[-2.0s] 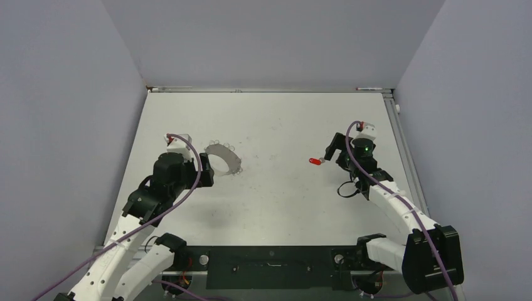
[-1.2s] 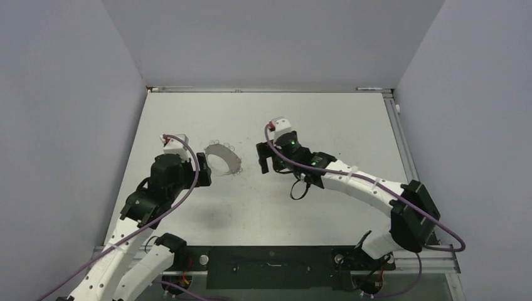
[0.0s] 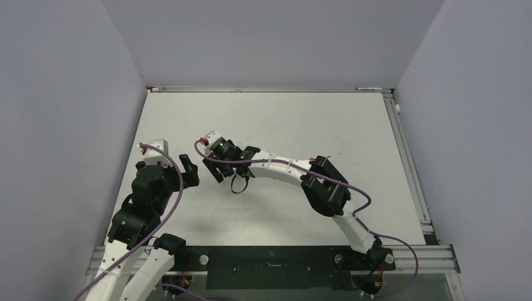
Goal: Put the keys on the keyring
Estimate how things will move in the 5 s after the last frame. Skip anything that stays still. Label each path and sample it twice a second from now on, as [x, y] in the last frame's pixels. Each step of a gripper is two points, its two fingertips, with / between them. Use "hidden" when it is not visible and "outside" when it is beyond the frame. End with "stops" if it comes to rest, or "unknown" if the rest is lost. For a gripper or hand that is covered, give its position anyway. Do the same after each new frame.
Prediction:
large metal keyring with small loops: hidden [223, 159] [223, 159] [223, 159] [223, 159] [223, 160] [223, 160] [223, 160] [223, 160] [226, 162] [234, 165]
robot's right gripper: [218, 175]/[232, 163] [222, 176]/[232, 167] [224, 175]/[231, 169] [227, 174]/[233, 169] [231, 175]/[235, 171] [232, 173]/[237, 170] [233, 172]/[236, 169] [233, 172]/[236, 170] [234, 172]/[236, 171] [239, 175]/[241, 173] [246, 168]/[248, 167]

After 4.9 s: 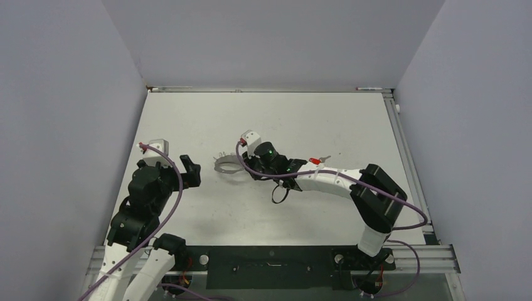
large metal keyring with small loops: [232, 164] [247, 173] [253, 182] [260, 185] [267, 189] [273, 170] [270, 190] [267, 198] [269, 200] [268, 204] [267, 207]
robot's left gripper: [170, 168]/[198, 165] [182, 164]/[207, 166] [200, 158]/[219, 167] [222, 164]/[228, 180] [226, 164]/[229, 178] [251, 166]/[253, 174] [255, 173]/[256, 182] [262, 188]/[263, 198] stops
robot's right gripper: [246, 169]/[247, 167] [257, 164]/[258, 163] [268, 162]/[269, 160] [262, 172]/[263, 169] [267, 171]/[267, 169] [276, 161]/[277, 159] [273, 170]/[273, 168] [270, 180]/[270, 177] [268, 188]/[268, 185] stops

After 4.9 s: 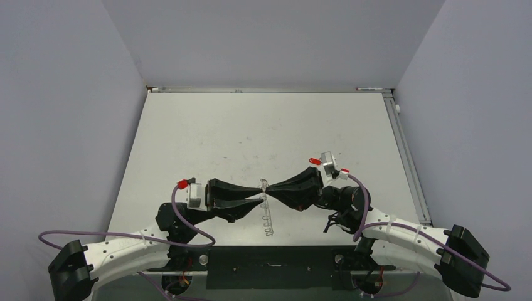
robot's left gripper: [262, 190]/[263, 198] [257, 184]/[259, 194] [261, 189]/[262, 194] [262, 191]/[262, 193] [262, 187]/[263, 188] [261, 184]/[262, 186] [260, 187]/[261, 188] [263, 189]/[264, 191] [263, 190]/[264, 191] [261, 185]/[262, 187] [261, 194]/[265, 206]

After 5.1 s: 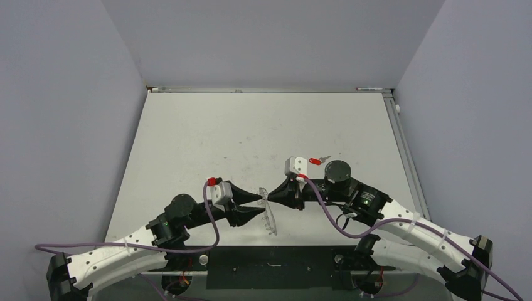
large metal keyring with small loops: [268, 211] [270, 218] [270, 220] [268, 220] [265, 222] [266, 222] [270, 221] [269, 217] [255, 193] [251, 190] [246, 186]
robot's left gripper: [262, 197]/[265, 207] [264, 204]/[265, 210] [266, 207]/[267, 211] [267, 207]/[267, 211] [267, 209]/[268, 211] [268, 209]/[268, 212] [268, 211]/[268, 212] [264, 204]/[264, 206] [253, 178]/[254, 179] [247, 172]/[248, 173] [242, 174]/[243, 175]
robot's right gripper: [268, 198]/[268, 195] [269, 207]/[269, 204] [268, 209]/[268, 206] [268, 209]/[268, 207] [267, 211]/[268, 208] [268, 211]/[269, 208] [267, 215]/[270, 195] [276, 181]/[286, 164] [287, 159]/[303, 151] [308, 132]/[332, 135] [318, 143]/[337, 151]

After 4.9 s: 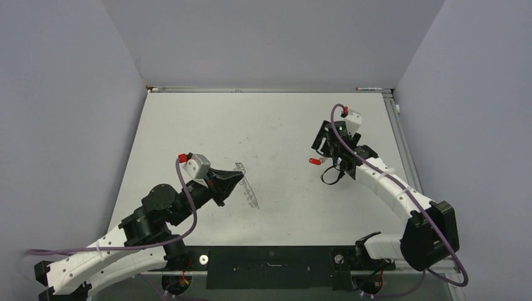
key with red tag: [319, 160] [319, 160] [319, 160] [319, 160] [318, 159] [317, 160] [288, 183] [280, 194] [277, 197] stops
robot's right gripper: [318, 142]/[338, 149] [318, 154]/[333, 160] [319, 158]/[326, 162] [319, 158]/[324, 160] [320, 160]/[322, 161] [319, 160]/[321, 160] [285, 172]/[287, 171] [282, 194]/[283, 193] [277, 193]/[279, 192] [280, 204]/[283, 201] [281, 203]/[289, 198]

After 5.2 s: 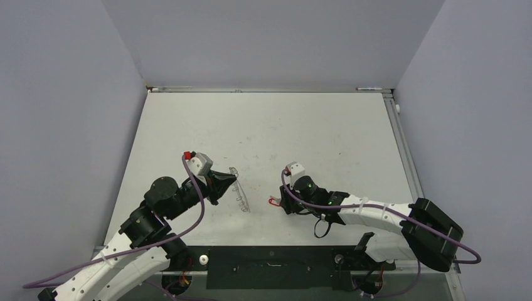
key with red tag: [275, 201] [275, 201] [275, 201] [275, 201] [275, 201] [276, 202] [275, 203] [267, 201] [263, 198] [260, 197] [257, 198]
robot's left gripper: [235, 176]/[236, 177] [235, 176]/[236, 177] [235, 176]/[236, 177] [235, 176]/[236, 177] [235, 176]/[236, 177] [235, 176]/[236, 177] [236, 176]/[237, 177] [239, 181]/[240, 183] stops
robot's right gripper: [281, 204]/[289, 199] [283, 204]/[291, 200] [280, 205]/[285, 202] [281, 205]/[284, 203] [280, 205]/[284, 203] [281, 204]/[282, 204] [273, 196]/[275, 194] [264, 198]/[265, 196] [262, 195]/[263, 192] [258, 192]/[259, 190] [254, 193]/[254, 190]

